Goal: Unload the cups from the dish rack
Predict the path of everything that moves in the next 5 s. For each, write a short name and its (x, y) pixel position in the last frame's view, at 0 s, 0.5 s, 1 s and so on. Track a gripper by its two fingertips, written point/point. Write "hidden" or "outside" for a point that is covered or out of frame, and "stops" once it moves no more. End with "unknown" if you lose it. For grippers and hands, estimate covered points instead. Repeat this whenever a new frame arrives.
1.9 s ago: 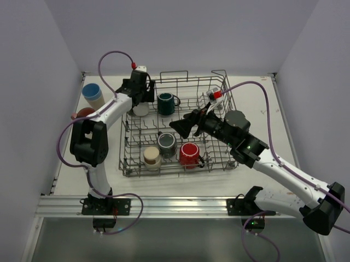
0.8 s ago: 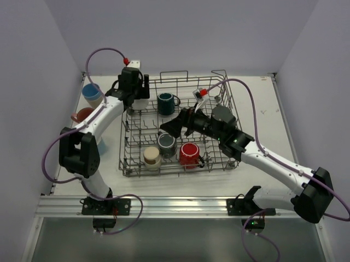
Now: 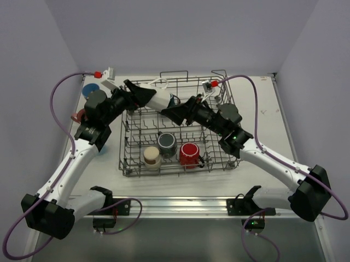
white mug: (156, 97) (159, 98) (168, 99) (170, 108) (186, 107) (237, 71) (255, 89) (251, 101) stops
robot's left gripper: (144, 93)/(154, 90) (149, 95)/(156, 93) (159, 97)/(165, 96) (159, 97)/(165, 97) (139, 89)/(153, 93) (132, 111)/(149, 117) (130, 123)/(147, 131) (131, 124)/(148, 132) (133, 124)/(150, 132) (137, 122)/(154, 127) (153, 97)/(171, 98)
robot's right gripper: (162, 110)/(170, 107) (166, 109)/(173, 105) (163, 113)/(166, 110) (167, 112)/(167, 110) (177, 113)/(178, 113) (231, 72)/(233, 72) (251, 87)/(253, 87) (245, 99)/(247, 99) (244, 97)/(247, 98) (243, 77)/(262, 82) (239, 84)/(255, 90)

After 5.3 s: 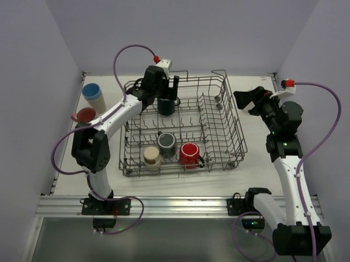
dark green mug: (167, 104) (167, 104) (167, 104) (166, 100) (165, 95) (164, 89) (170, 91) (178, 94) (181, 93) (185, 97) (202, 101)
robot's left gripper: (159, 89)/(176, 93) (157, 93)/(173, 98) (159, 96)/(174, 101) (161, 98)/(175, 103) (160, 97)/(173, 102) (155, 82)/(171, 86) (159, 86)/(171, 85) (169, 92)/(175, 90) (174, 94)/(177, 90) (169, 98)/(176, 98) (161, 96)/(171, 100)
robot's right gripper: (236, 92)/(251, 96) (234, 93)/(249, 96) (232, 94)/(247, 96) (230, 95)/(245, 97) (226, 96)/(241, 97) (203, 100)/(215, 99) (186, 105)/(195, 103) (174, 108)/(179, 105) (175, 101)/(175, 101) (176, 108)/(176, 107) (182, 102)/(183, 102)

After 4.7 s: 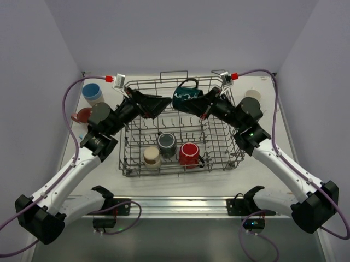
dark green mug: (188, 98) (215, 104) (243, 109) (266, 115) (264, 124) (264, 123) (264, 123) hidden hidden hidden (264, 123)
robot's left gripper: (162, 96)/(171, 99) (152, 96)/(165, 101) (134, 124)/(151, 132) (133, 127)/(149, 138) (134, 128)/(150, 138) (138, 130)/(154, 139) (152, 132)/(167, 140) (158, 135)/(175, 144) stops
robot's right gripper: (181, 102)/(182, 101) (197, 95)/(198, 95) (264, 91)/(266, 92) (258, 114)/(260, 115) (256, 120)/(258, 121) (254, 102)/(269, 113) (236, 104)/(249, 110) (223, 112)/(236, 113) (220, 115)/(232, 115) (219, 114)/(231, 114) (218, 114)/(230, 112)

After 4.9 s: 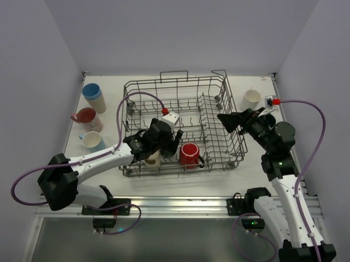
grey mug: (167, 145) (166, 137) (163, 119) (169, 115) (176, 117) (185, 116) (247, 102) (260, 123) (255, 139) (251, 141) (251, 141)
robot's left gripper: (161, 134)/(177, 142) (156, 126)/(173, 134) (149, 110)/(167, 113) (156, 107)/(169, 109) (164, 111)/(174, 114) (156, 108)/(168, 114) (140, 119)/(157, 128) (139, 126)/(155, 138) (140, 127)/(156, 139) (150, 131)/(164, 143) (174, 139)/(187, 153)
robot's right gripper: (219, 114)/(230, 113) (198, 120)/(208, 116) (187, 119)/(194, 117) (182, 128)/(185, 123) (175, 125)/(175, 123) (180, 122)/(180, 121) (231, 100)/(232, 100) (257, 120)/(259, 121) (243, 140)/(245, 140) (237, 133)/(251, 141) (247, 113)/(264, 123)

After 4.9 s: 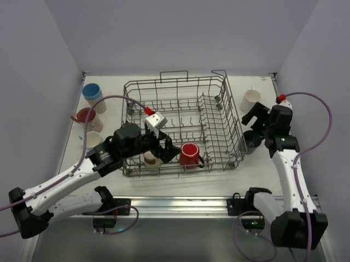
red mug with black handle: (190, 156) (190, 156) (190, 156) (190, 156) (190, 154) (185, 144) (179, 125) (179, 113) (186, 115) (188, 115) (211, 114)
robot's left gripper: (168, 136)/(181, 150) (181, 144)/(193, 159) (186, 141)/(197, 156) (186, 143)/(198, 156) (186, 142)/(197, 155) (180, 134)/(192, 145) (169, 116)/(185, 126) (165, 103)/(179, 108) (174, 106)/(182, 107) (176, 109)/(180, 108) (153, 106)/(163, 110)
robot's right gripper: (244, 117)/(260, 127) (244, 110)/(261, 116) (236, 114)/(252, 118) (234, 114)/(249, 118) (232, 113)/(247, 117) (218, 112)/(230, 111) (197, 123)/(205, 121) (193, 128)/(199, 122) (187, 130)/(190, 121) (182, 126)/(182, 124) (200, 121)/(201, 120)

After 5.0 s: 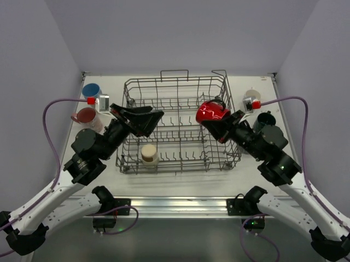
grey mug: (250, 142) (250, 142) (249, 142) (246, 141) (243, 139) (243, 139) (243, 139) (243, 139) (243, 139) hidden hidden
red mug with black handle: (213, 114) (279, 119) (274, 137) (271, 147) (271, 149) (271, 149) (271, 148) (271, 148) hidden (271, 148) (271, 148)
cream and brown cup: (150, 156) (150, 156) (150, 156) (150, 156) (150, 156) (150, 156) (150, 156) (150, 153) (153, 138) (161, 123) (166, 121)
robot's left gripper: (151, 106)/(162, 111) (137, 125)/(155, 135) (136, 133)/(153, 143) (133, 133)/(151, 143) (135, 133)/(153, 143) (140, 139)/(158, 149) (141, 143)/(159, 152) (143, 148)/(157, 154) (142, 127)/(157, 132) (152, 118)/(162, 121) (158, 116)/(164, 120)
robot's right gripper: (203, 120)/(205, 119) (270, 117)/(272, 118) (267, 136)/(268, 137) (261, 145)/(263, 146) (262, 134)/(274, 144) (259, 112)/(274, 124) (229, 118)/(244, 121) (223, 121)/(237, 121) (200, 128)/(211, 125) (171, 135)/(177, 126) (171, 126)/(172, 126)

